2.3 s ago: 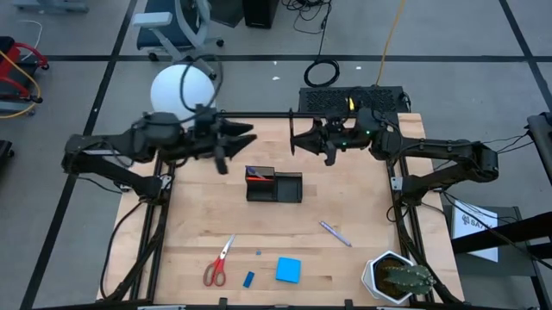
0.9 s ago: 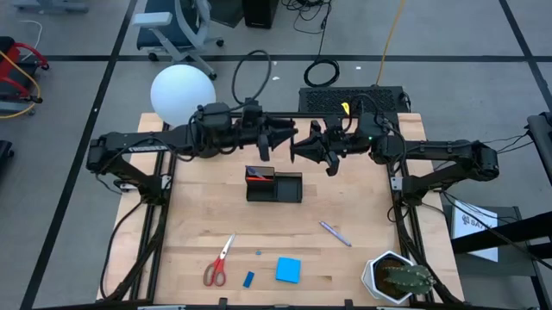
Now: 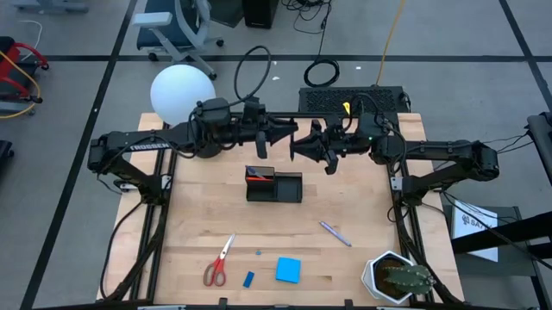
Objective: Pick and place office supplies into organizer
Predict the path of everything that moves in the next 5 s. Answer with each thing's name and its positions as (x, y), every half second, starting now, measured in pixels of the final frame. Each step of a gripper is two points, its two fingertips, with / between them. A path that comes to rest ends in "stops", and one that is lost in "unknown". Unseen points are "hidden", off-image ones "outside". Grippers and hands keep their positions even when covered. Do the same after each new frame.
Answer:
black pen: (292, 139) (270, 138) (267, 144) (263, 152) (258, 160) (257, 167) (258, 171) stops
robot's left gripper: (296, 126)/(297, 127) (273, 126)/(274, 127) (274, 134)/(274, 135) (268, 147)/(268, 148) (261, 152)/(261, 153) (263, 160)/(263, 161) (266, 167)/(266, 168) (264, 166)/(266, 174) (270, 165)/(271, 172) (284, 159)/(284, 167) (284, 141)/(284, 152)
robot's right gripper: (291, 146)/(290, 144) (295, 135)/(294, 131) (297, 131)/(295, 127) (297, 128)/(296, 125) (297, 128)/(296, 126) (296, 129)/(295, 127) (293, 139)/(293, 137) (293, 140)/(293, 137) (292, 143)/(292, 141) (298, 161)/(297, 158) (318, 184)/(318, 180)

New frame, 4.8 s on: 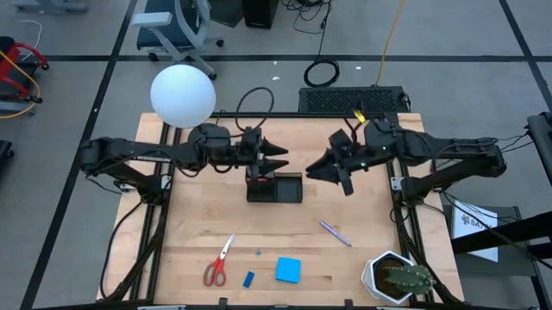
light purple pen: (336, 233) (336, 233) (336, 233) (336, 233) (336, 233) (336, 233) (334, 233) (333, 232) hidden (304, 199) (296, 166)
robot's left gripper: (288, 152)/(288, 162) (273, 121)/(275, 133) (268, 122)/(271, 133) (268, 123)/(271, 134) (268, 123)/(271, 133) (268, 123)/(271, 133) (268, 123)/(270, 133) (268, 123)/(270, 133) (265, 123)/(268, 133) (250, 118)/(252, 128) (249, 118)/(251, 125)
robot's right gripper: (307, 175)/(307, 170) (332, 205)/(333, 200) (335, 219)/(337, 213) (331, 236)/(334, 232) (339, 235)/(341, 231) (340, 237)/(342, 233) (340, 243)/(343, 240) (340, 241)/(341, 240) (329, 236)/(329, 236) (307, 210)/(308, 210) (296, 171)/(296, 171)

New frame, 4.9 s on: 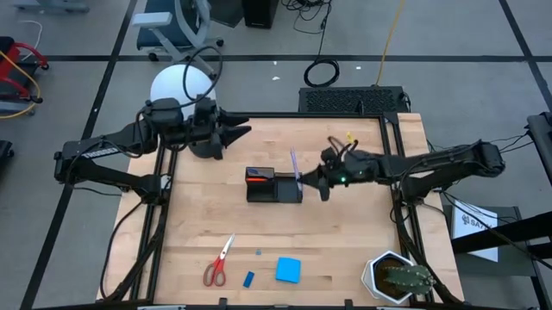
light purple pen: (297, 171) (295, 146) (295, 145) (292, 146) (294, 217) (294, 232) stops
robot's left gripper: (249, 119)/(251, 127) (262, 122)/(263, 128) (283, 130)/(284, 136) (295, 134)/(296, 140) (299, 134)/(300, 140) (298, 150)/(297, 157) (281, 165)/(279, 175) (271, 187)/(268, 198) (271, 181)/(269, 192) (275, 172)/(275, 183) (276, 171)/(276, 182)
robot's right gripper: (298, 179)/(298, 178) (296, 155)/(296, 155) (296, 152)/(296, 152) (296, 153)/(296, 153) (296, 155)/(296, 155) (295, 163)/(295, 163) (298, 162)/(298, 162) (298, 171)/(298, 171) (297, 172)/(297, 172) (297, 172)/(297, 172) (298, 179)/(298, 179)

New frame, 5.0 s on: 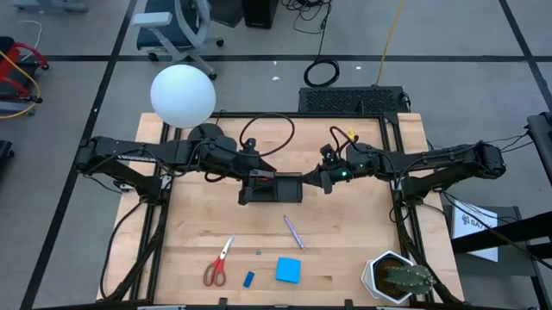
light purple pen: (294, 232) (294, 232) (294, 232) (294, 232) (294, 232) (294, 232) (296, 231) (300, 225) (305, 217) hidden (306, 183)
robot's right gripper: (298, 179)/(298, 179) (297, 208)/(297, 208) (297, 224)/(298, 224) (298, 235)/(305, 229) (295, 241)/(302, 234) (293, 236)/(299, 230) (298, 230)/(299, 229) (301, 227)/(302, 226) (317, 213)/(318, 212) (324, 203)/(325, 203) (308, 190)/(309, 189)

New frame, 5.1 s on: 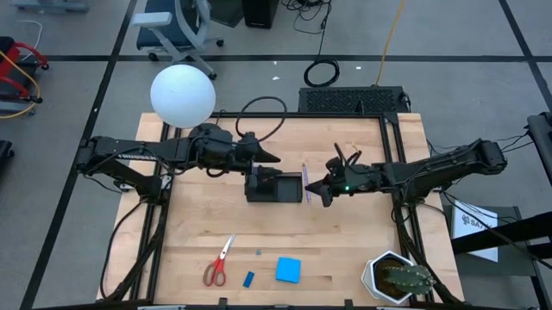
light purple pen: (306, 183) (303, 174) (301, 169) (301, 171) (301, 171) (299, 168) (294, 163) (287, 159) (287, 155) (287, 158) (295, 169)
robot's left gripper: (280, 162)/(281, 171) (282, 157)/(284, 163) (285, 150)/(288, 154) (300, 158)/(302, 162) (310, 161)/(311, 165) (310, 156)/(310, 156) (301, 145)/(301, 145) (298, 144)/(298, 144) (298, 141)/(297, 141) (298, 144)/(298, 144) (306, 156)/(306, 155)
robot's right gripper: (306, 187)/(307, 186) (300, 175)/(300, 174) (299, 171)/(299, 171) (299, 173)/(299, 172) (299, 174)/(299, 174) (299, 174)/(299, 173) (311, 170)/(310, 166) (323, 165)/(323, 156) (319, 156)/(323, 145) (301, 169)/(305, 162) (297, 173)/(301, 167)

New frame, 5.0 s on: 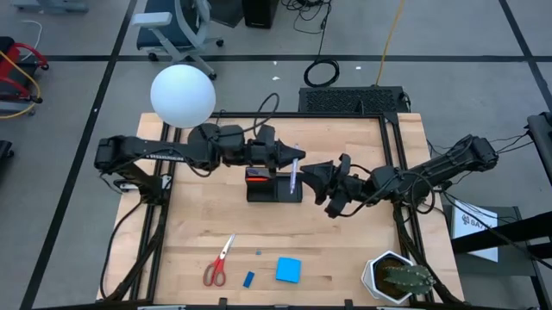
light purple pen: (294, 169) (301, 169) (303, 169) (303, 169) (304, 169) (304, 170) (307, 168) (311, 164) (312, 160) (296, 149) (282, 140)
robot's left gripper: (305, 155)/(305, 155) (316, 155)/(316, 155) (316, 152)/(316, 151) (316, 154)/(316, 154) (316, 154)/(316, 153) (316, 157)/(316, 157) (315, 155)/(316, 153) (313, 142)/(314, 138) (305, 124)/(305, 122) (269, 110)/(269, 112) (234, 105)/(235, 110)
robot's right gripper: (297, 174)/(300, 167) (300, 175)/(304, 169) (306, 178)/(310, 172) (305, 180)/(309, 174) (297, 181)/(299, 175) (292, 174)/(293, 169) (288, 168)/(288, 168) (295, 163)/(295, 162) (305, 148)/(306, 147) (288, 136)/(289, 135) (269, 135)/(269, 134)

